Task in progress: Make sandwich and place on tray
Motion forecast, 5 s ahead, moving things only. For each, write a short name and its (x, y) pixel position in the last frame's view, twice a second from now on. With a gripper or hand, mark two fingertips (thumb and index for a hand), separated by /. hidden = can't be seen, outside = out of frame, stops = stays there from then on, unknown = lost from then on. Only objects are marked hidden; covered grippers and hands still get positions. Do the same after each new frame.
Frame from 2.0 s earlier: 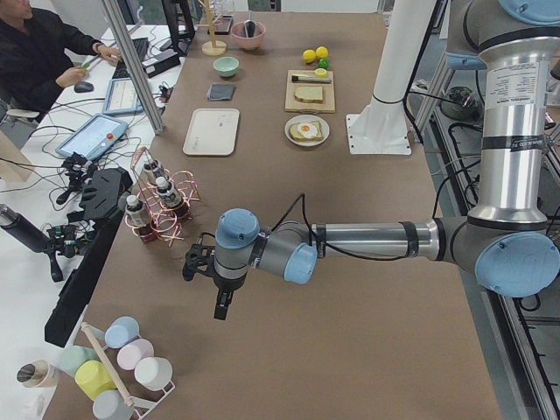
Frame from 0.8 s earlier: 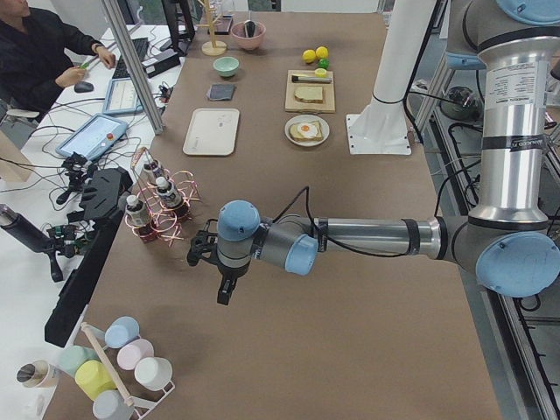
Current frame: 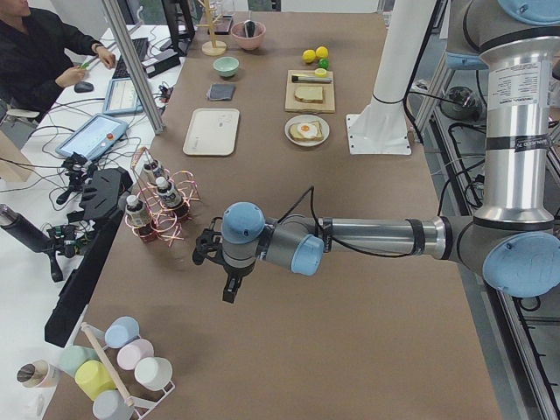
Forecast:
robot's left gripper: (231, 295)/(242, 266) (235, 288)/(245, 259) (236, 291)/(247, 262) (236, 290)/(247, 261) (238, 294)/(248, 264) (239, 295)/(249, 265) (238, 293)/(248, 263) (230, 277)/(241, 247) (236, 233)/(245, 207) (244, 192)/(249, 168) (255, 173)/(259, 151)
robot's right gripper: (276, 11)/(276, 4) (277, 11)/(277, 5) (277, 11)/(277, 5) (277, 11)/(277, 5) (277, 12)/(277, 5) (278, 12)/(279, 5) (278, 11)/(278, 4) (274, 10)/(274, 4) (268, 12)/(268, 7) (264, 30)/(264, 26) (270, 48)/(271, 46)

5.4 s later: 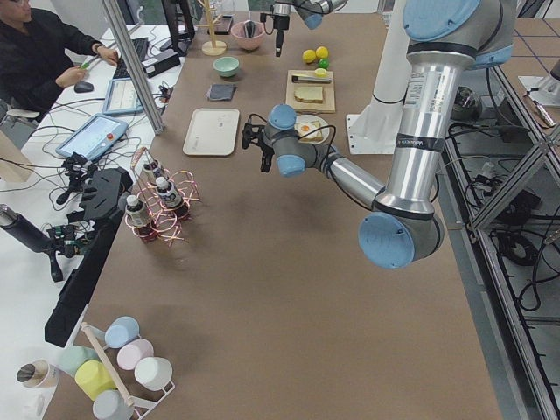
plain bread slice: (309, 94) (309, 94) (309, 94) (309, 94) (309, 94) (309, 94) (309, 94) (309, 94) (307, 92) (307, 101) (309, 113)
robot's right gripper: (279, 58)/(280, 56) (294, 76)/(293, 73) (305, 81)/(303, 77) (309, 86)/(307, 82) (311, 89)/(309, 85) (312, 90)/(310, 85) (312, 91)/(311, 89) (312, 90)/(312, 90) (311, 86)/(311, 85) (311, 96)/(311, 96) (315, 112)/(315, 112)

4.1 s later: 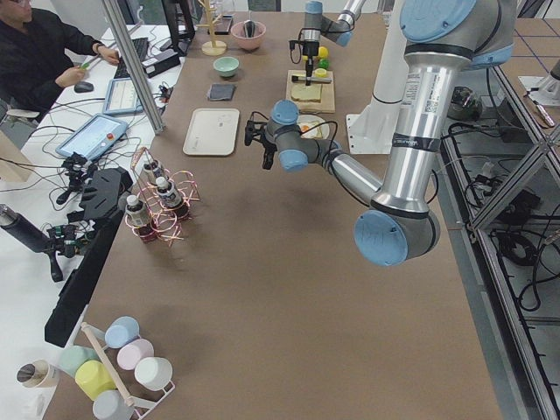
plain bread slice: (306, 92) (308, 104) (309, 117) (309, 124) stops
robot's left gripper: (265, 166)/(268, 146) (265, 168)/(268, 147) (265, 169)/(268, 149) (265, 170)/(268, 150) (264, 169)/(267, 149) (263, 167)/(266, 147) (270, 154)/(272, 134) (292, 149)/(292, 132) (303, 148)/(303, 134) (307, 151)/(307, 140) (306, 148)/(306, 145)
robot's right gripper: (309, 87)/(309, 87) (313, 101)/(313, 101) (315, 115)/(315, 115) (309, 116)/(309, 116) (307, 119)/(307, 119) (305, 117)/(305, 115) (296, 106)/(297, 104) (279, 89)/(281, 87) (273, 86)/(277, 83) stops

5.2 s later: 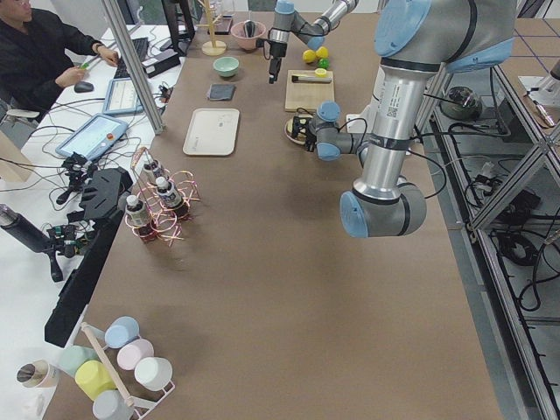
plain bread slice: (306, 126) (289, 119) (271, 113) (254, 108) (237, 112) (220, 116) (207, 120) (209, 124) stops
round white plate: (307, 130) (290, 123) (274, 116) (257, 111) (240, 115) (223, 119) (210, 123) (212, 127) stops
toast with fried egg: (306, 130) (289, 123) (273, 116) (256, 112) (239, 116) (222, 119) (209, 123) (211, 128) stops
robot's left gripper: (306, 145)/(306, 144) (305, 136)/(305, 136) (288, 128)/(287, 127) (262, 126)/(261, 125) (239, 125)/(239, 124) (225, 131)/(225, 130) (221, 136)/(220, 135) (225, 140)/(222, 135) (223, 141)/(218, 131) (217, 143)/(211, 129) (223, 152)/(216, 132)

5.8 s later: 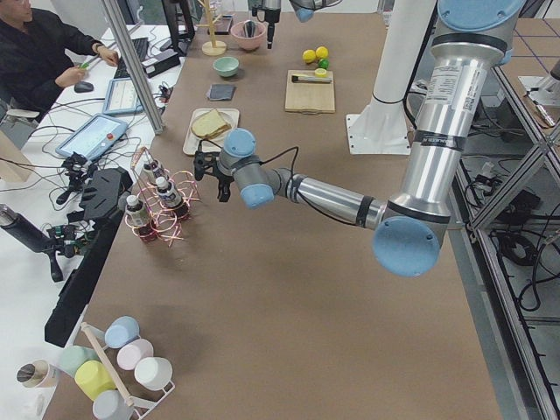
green-handled metal rod: (111, 45) (111, 45) (111, 45) (111, 45) (111, 45) (111, 45) (110, 45) (109, 44) (106, 42) (103, 40) (99, 42)
hand on the right: (110, 62)/(116, 65) (110, 62)/(116, 65) (110, 62)/(116, 65) (110, 62)/(116, 65) (109, 61)/(116, 63) (106, 59)/(113, 59) (104, 56)/(110, 55) (100, 54)/(107, 52) (96, 53)/(103, 50) (91, 51)/(99, 48) (87, 49)/(93, 47)
robot's left gripper: (220, 197)/(220, 173) (205, 240)/(211, 214) (203, 279)/(213, 251) (217, 281)/(223, 249) (216, 285)/(222, 253) (212, 292)/(219, 261) stops
robot's right gripper: (271, 51)/(272, 46) (277, 22)/(274, 14) (282, 10)/(281, 2) (283, 9)/(283, 2) (279, 9)/(280, 3) stops

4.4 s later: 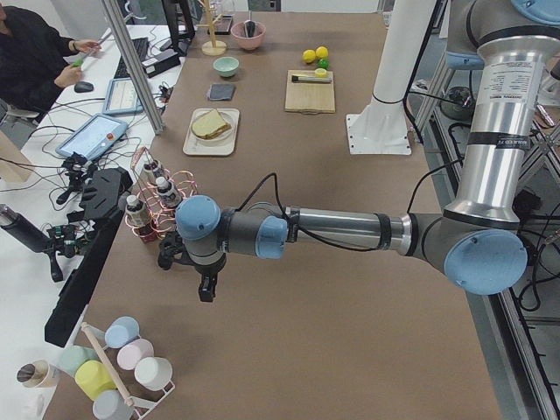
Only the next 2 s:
hand on the right: (92, 52)/(100, 48) (87, 49)/(94, 47) (93, 49)/(100, 47) (111, 52)/(119, 50) (113, 53)/(121, 52)

